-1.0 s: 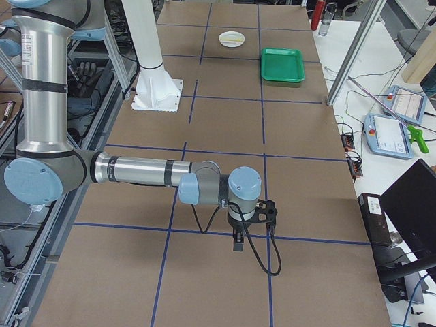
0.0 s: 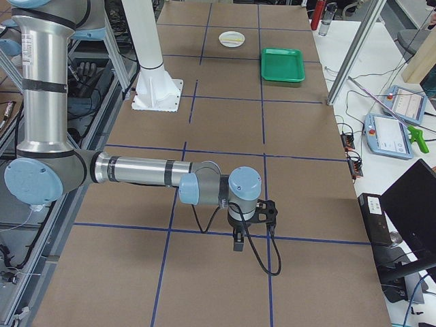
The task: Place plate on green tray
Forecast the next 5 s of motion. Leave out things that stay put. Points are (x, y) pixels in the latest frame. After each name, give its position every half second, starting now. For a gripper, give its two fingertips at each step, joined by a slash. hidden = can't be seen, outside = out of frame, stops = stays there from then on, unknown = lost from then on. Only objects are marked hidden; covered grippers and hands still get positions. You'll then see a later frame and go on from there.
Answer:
white plate with yellow utensils: (232, 39) (232, 39) (232, 39) (232, 39) (232, 39) (232, 39) (233, 40) (235, 41) (250, 39) (264, 40) (274, 48)
right gripper: outside outside (236, 21)/(236, 18) (233, 30)/(234, 27) (232, 33)/(232, 30) (231, 35)/(231, 33) (231, 34)/(231, 32) (232, 33)/(232, 31) (246, 32)/(245, 30) (258, 34)/(257, 33) (267, 41)/(266, 40)

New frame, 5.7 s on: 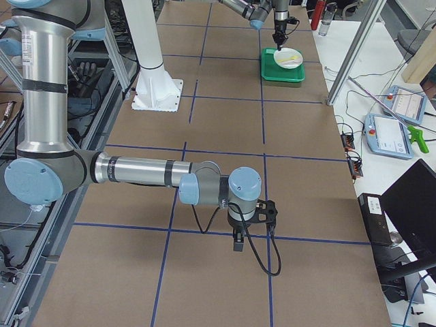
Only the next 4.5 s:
white plate with yellow utensils: (288, 58) (284, 62) (281, 65) stops

